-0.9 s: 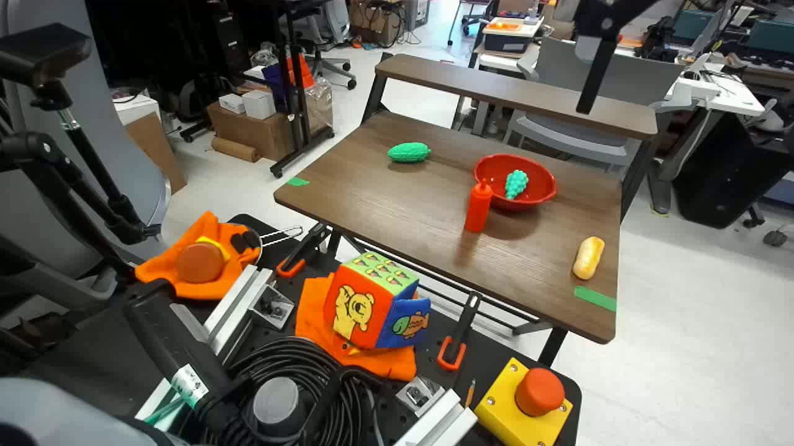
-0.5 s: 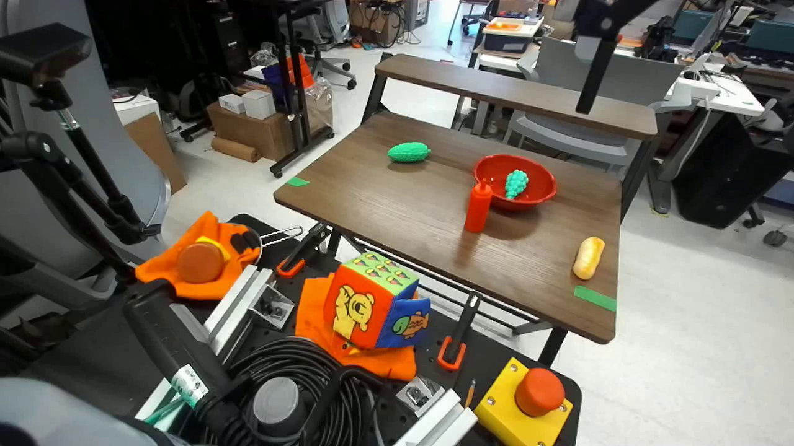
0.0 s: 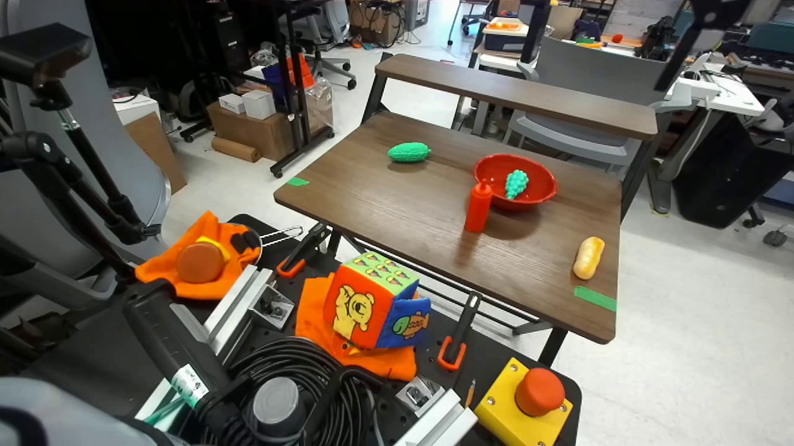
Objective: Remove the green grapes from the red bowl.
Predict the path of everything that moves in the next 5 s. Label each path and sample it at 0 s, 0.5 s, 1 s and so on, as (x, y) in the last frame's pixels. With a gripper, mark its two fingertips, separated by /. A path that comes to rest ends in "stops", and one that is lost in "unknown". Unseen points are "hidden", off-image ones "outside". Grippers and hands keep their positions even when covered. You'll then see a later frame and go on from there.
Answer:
green toy grapes: (516, 185) (516, 185) (516, 185) (516, 185) (516, 185) (516, 185) (516, 183) (516, 181) (517, 175) (514, 141) (497, 105)
gripper: (654, 88)/(532, 63) (590, 109)/(518, 88) (572, 139)/(517, 121) (554, 164)/(509, 148) (544, 175)/(502, 161) (538, 183)/(497, 172) (534, 190)/(496, 182) (526, 192)/(507, 188) (526, 188)/(507, 184) (531, 152)/(511, 148) (514, 116)/(492, 112)

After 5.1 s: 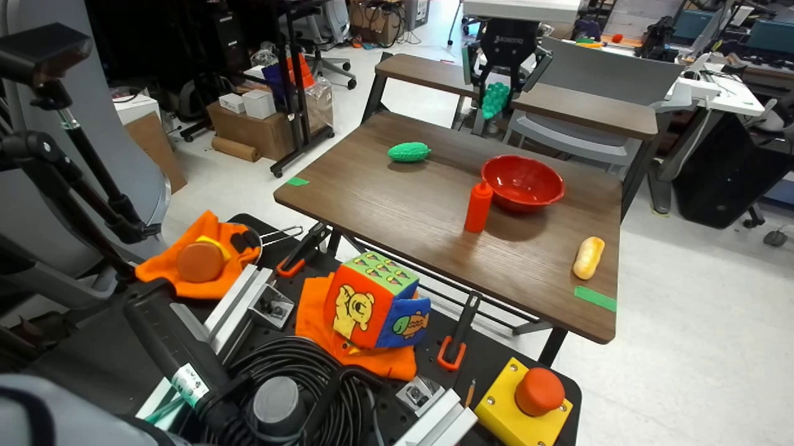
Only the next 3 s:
green toy grapes: (495, 100) (406, 121) (377, 168) (366, 188) (359, 198) stops
gripper: (505, 112)/(483, 109) (417, 129)/(394, 129) (390, 173)/(369, 176) (381, 196)/(360, 200) (372, 200)/(349, 206) (388, 199)/(345, 209) (379, 179)/(327, 182)

